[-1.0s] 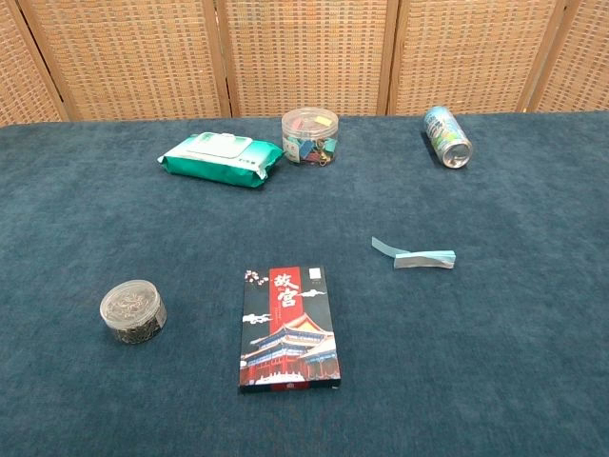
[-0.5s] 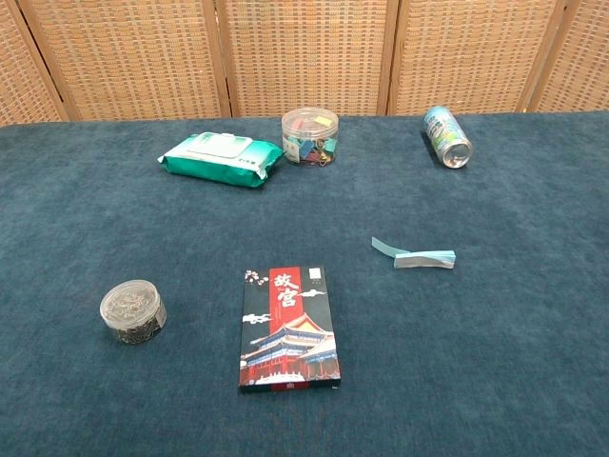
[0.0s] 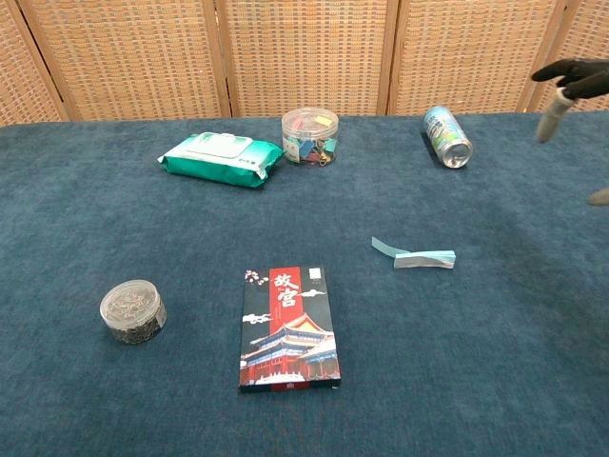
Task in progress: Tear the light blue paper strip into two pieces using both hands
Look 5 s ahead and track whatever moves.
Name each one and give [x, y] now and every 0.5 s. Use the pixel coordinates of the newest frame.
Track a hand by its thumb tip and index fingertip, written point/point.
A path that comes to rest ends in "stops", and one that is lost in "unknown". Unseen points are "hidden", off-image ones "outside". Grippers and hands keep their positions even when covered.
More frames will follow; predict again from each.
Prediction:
light blue sticky note pad: [424, 259] [424, 259] [424, 259] [424, 259] [424, 259] [424, 253] [410, 221] [380, 170] [358, 166] [355, 160] [362, 150]
light blue paper strip: [389, 248] [389, 248] [389, 248] [389, 248] [390, 248] [389, 243] [372, 219] [340, 172] [317, 162] [314, 156] [321, 144]
left robot hand: outside outside outside outside outside outside outside [106, 137]/[143, 51] [226, 158]/[247, 106] [282, 175]/[292, 138] [302, 167]/[305, 133]
right robot hand: [590, 200]/[541, 140] [464, 217]/[442, 192] [447, 250]/[430, 226] [439, 266]/[426, 245] [437, 266]/[431, 251] [434, 254]/[433, 247] [421, 221]/[419, 214] [391, 168]/[387, 161] [370, 165]/[368, 158] [367, 158]/[364, 150] [374, 150]/[372, 142]

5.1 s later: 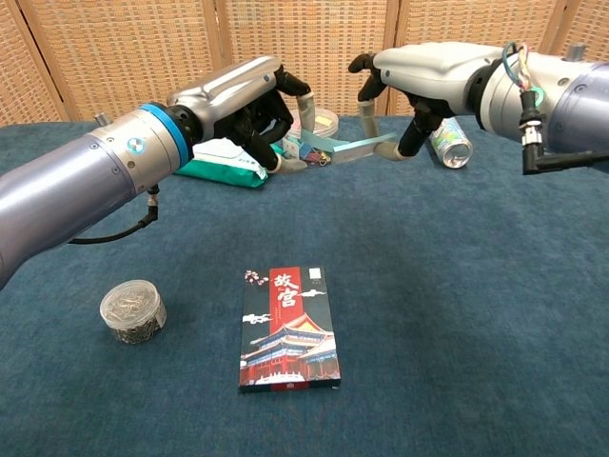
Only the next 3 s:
light blue sticky note pad: [364, 148] [363, 154] [364, 153] [374, 148] [404, 164] [429, 225] [430, 227]
light blue paper strip: [323, 142] [322, 147] [324, 148] [326, 148] [221, 154] [152, 230] [148, 242]
left robot hand: [305, 166]/[307, 132] [303, 155]/[303, 133] [304, 145]/[304, 138] [304, 149]/[303, 142] [205, 156]/[205, 149] [132, 186]/[170, 92] outside
right robot hand: [375, 149]/[374, 140] [373, 153]/[372, 145] [375, 152]/[373, 145] [384, 147]/[382, 139] [416, 163]/[413, 155] [440, 196]/[400, 109] [569, 158]/[535, 48]

